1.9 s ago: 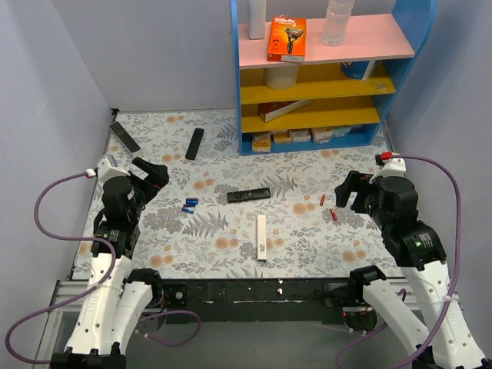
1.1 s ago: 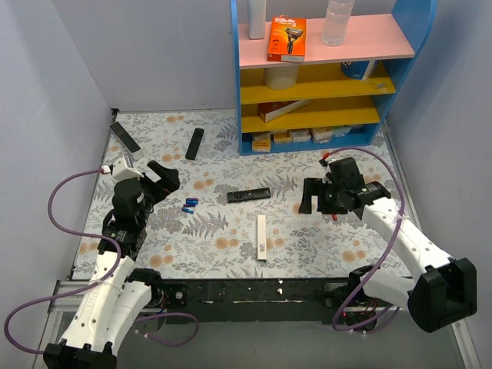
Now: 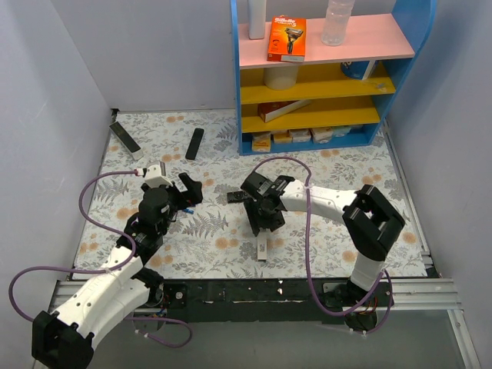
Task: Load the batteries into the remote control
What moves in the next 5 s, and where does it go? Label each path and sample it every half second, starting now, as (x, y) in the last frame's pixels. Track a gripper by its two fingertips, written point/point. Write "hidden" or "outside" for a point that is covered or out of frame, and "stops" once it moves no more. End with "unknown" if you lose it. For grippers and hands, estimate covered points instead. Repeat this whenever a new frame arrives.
white remote control: (261, 238) (267, 239) (270, 235) (279, 221) (282, 219) (268, 213) (261, 213) (261, 213) (260, 214) (258, 209) (248, 195)
white battery cover: (261, 240) (268, 241) (271, 237) (280, 222) (282, 220) (267, 214) (259, 213) (259, 213) (259, 214) (257, 209) (249, 195)
robot's left gripper: (174, 188)/(200, 182) (183, 192)/(207, 185) (199, 196)/(221, 188) (209, 190)/(229, 186) (210, 188)/(231, 186) (199, 183)/(222, 179) (187, 181)/(210, 174) (188, 184)/(211, 176) (192, 185)/(215, 178) (199, 182)/(219, 174) (208, 176)/(220, 176)
robot's right gripper: (256, 234)/(271, 230) (262, 237)/(271, 233) (263, 235)/(269, 231) (273, 218)/(281, 216) (276, 225)/(293, 223) (256, 240)/(271, 235) (248, 221)/(260, 208) (260, 217)/(267, 201) (261, 219)/(263, 212) (261, 224)/(263, 219) (249, 195)/(252, 191)

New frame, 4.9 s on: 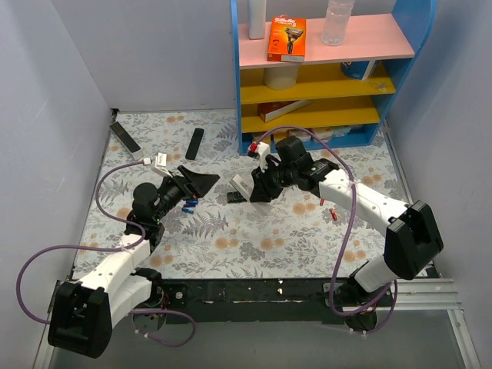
white remote control: (249, 195) (242, 192) (240, 193) (239, 195) (239, 197) (239, 197) (239, 197) (237, 195) (233, 197) (231, 206) (231, 209)
white battery cover: (250, 195) (243, 192) (241, 193) (240, 195) (240, 197) (241, 197) (241, 197) (245, 201) (256, 206) (279, 199) (295, 209)
robot's left gripper: (206, 178)/(218, 175) (223, 180)/(229, 192) (231, 182)/(231, 192) (232, 186)/(232, 191) (232, 187)/(232, 191) (232, 187)/(232, 192) (232, 185)/(232, 189) (232, 186)/(231, 191) (228, 187)/(228, 191) (225, 195)/(227, 199) (225, 200)/(226, 204)
robot's right gripper: (251, 198)/(254, 194) (243, 193)/(245, 189) (242, 196)/(243, 192) (240, 199)/(241, 194) (237, 198)/(238, 188) (233, 192)/(235, 183) (234, 191)/(235, 186) (237, 195)/(238, 189) (245, 200)/(246, 195) (275, 188)/(281, 185) (289, 203)/(300, 200)

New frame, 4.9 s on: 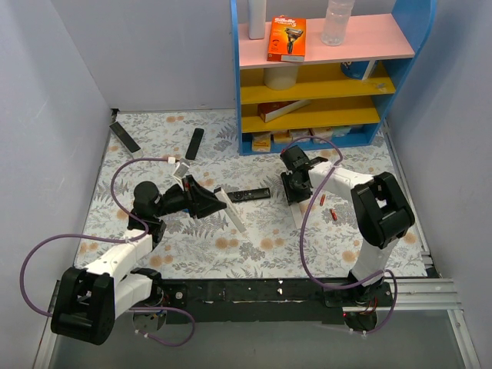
white remote control: (231, 210) (234, 202) (236, 194) (237, 190) (240, 188) (243, 184) (247, 180) (244, 180) (239, 190) (230, 202) (230, 205)
robot's left gripper: (224, 199)/(226, 203) (227, 198)/(229, 201) (232, 182)/(233, 187) (233, 181)/(234, 186) (233, 175)/(236, 185) (222, 163)/(236, 157) (229, 171)/(245, 163) (238, 172)/(246, 168) (236, 176)/(240, 174) (225, 190)/(228, 188) (225, 194)/(228, 193)
robot's right gripper: (291, 202)/(297, 201) (274, 194)/(287, 187) (248, 207)/(252, 192) (243, 209)/(246, 195) (244, 205)/(245, 200) (249, 194)/(254, 188) (248, 193)/(253, 188) (246, 197)/(251, 192) (243, 197)/(253, 189) (266, 181)/(288, 174) (321, 195)/(340, 198)

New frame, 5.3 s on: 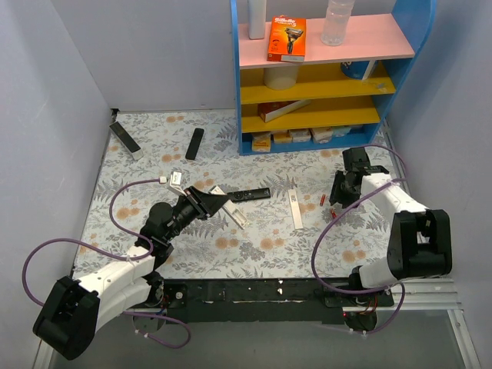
white remote control: (230, 207) (230, 207) (230, 207) (230, 209) (231, 209) (234, 209) (239, 206) (243, 203) stops
red battery: (333, 214) (333, 214) (333, 215) (332, 215) (329, 216) (327, 218) hidden hidden (257, 214) stops
robot's left gripper: (225, 196)/(228, 195) (225, 196)/(228, 195) (226, 197)/(228, 196) (227, 198)/(230, 197) (227, 198)/(230, 197) (230, 198)/(232, 197) (238, 196)/(240, 195) (242, 192)/(244, 191) stops
robot's right gripper: (333, 203)/(342, 206) (332, 212)/(338, 214) (332, 215)/(336, 216) (332, 216)/(336, 217) (330, 218)/(333, 218) (323, 222)/(325, 222) (280, 202)/(281, 202) (261, 212)/(262, 211) (256, 215)/(257, 214) (258, 217)/(259, 216) (256, 213)/(257, 212)

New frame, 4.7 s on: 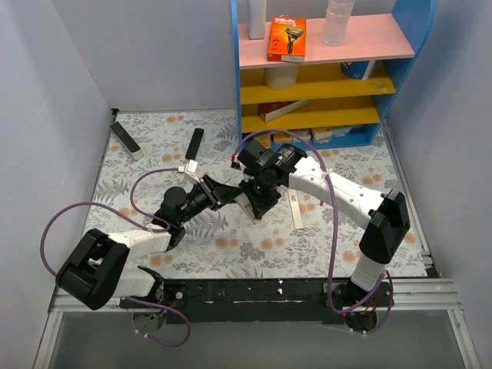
robot's right gripper: (257, 216)/(259, 215) (255, 213)/(257, 212) (255, 213)/(257, 211) (253, 214)/(259, 210) (250, 212)/(259, 207) (250, 210)/(261, 203) (255, 204)/(263, 196) (268, 218)/(269, 206) (262, 217)/(261, 210) (262, 219)/(261, 212) (257, 215)/(257, 212)

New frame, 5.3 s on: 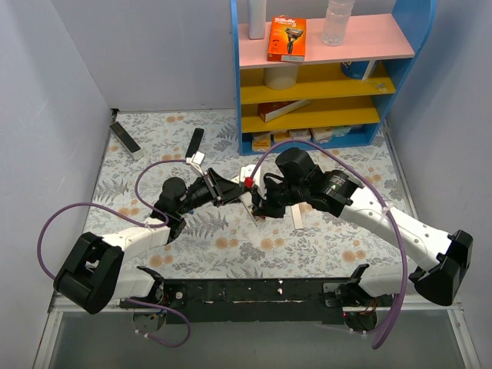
robot's right gripper: (252, 213)/(252, 210) (253, 211)/(253, 209) (254, 210)/(254, 208) (253, 211)/(254, 209) (252, 203)/(252, 203) (252, 200)/(252, 200) (253, 203)/(254, 202) (249, 195)/(250, 193) (258, 203)/(261, 191) (266, 217)/(267, 204) (264, 215)/(265, 208)

